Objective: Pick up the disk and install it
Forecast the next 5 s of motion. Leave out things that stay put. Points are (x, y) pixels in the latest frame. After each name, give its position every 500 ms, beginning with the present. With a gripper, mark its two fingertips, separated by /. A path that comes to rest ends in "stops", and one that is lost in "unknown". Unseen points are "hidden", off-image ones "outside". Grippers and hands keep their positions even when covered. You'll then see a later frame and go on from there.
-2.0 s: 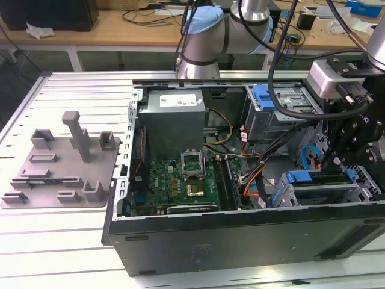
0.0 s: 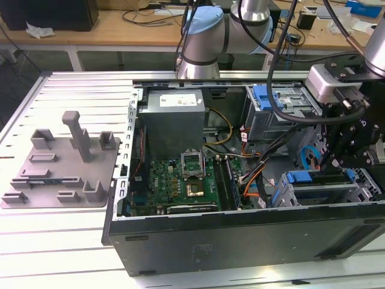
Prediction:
gripper: (326, 166)/(328, 170) (326, 167)/(327, 170) (325, 167)/(327, 170) (325, 167)/(327, 170) (325, 167)/(327, 171) (324, 168)/(326, 171) (324, 168)/(326, 172) (323, 170)/(325, 173) (320, 166)/(325, 176) (319, 160)/(324, 170) (316, 153)/(322, 163)

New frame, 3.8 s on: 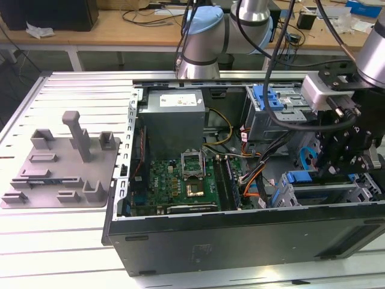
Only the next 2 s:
gripper: (321, 168)/(324, 175) (319, 163)/(325, 173) (318, 156)/(323, 166) (313, 149)/(319, 159) (306, 147)/(311, 157)

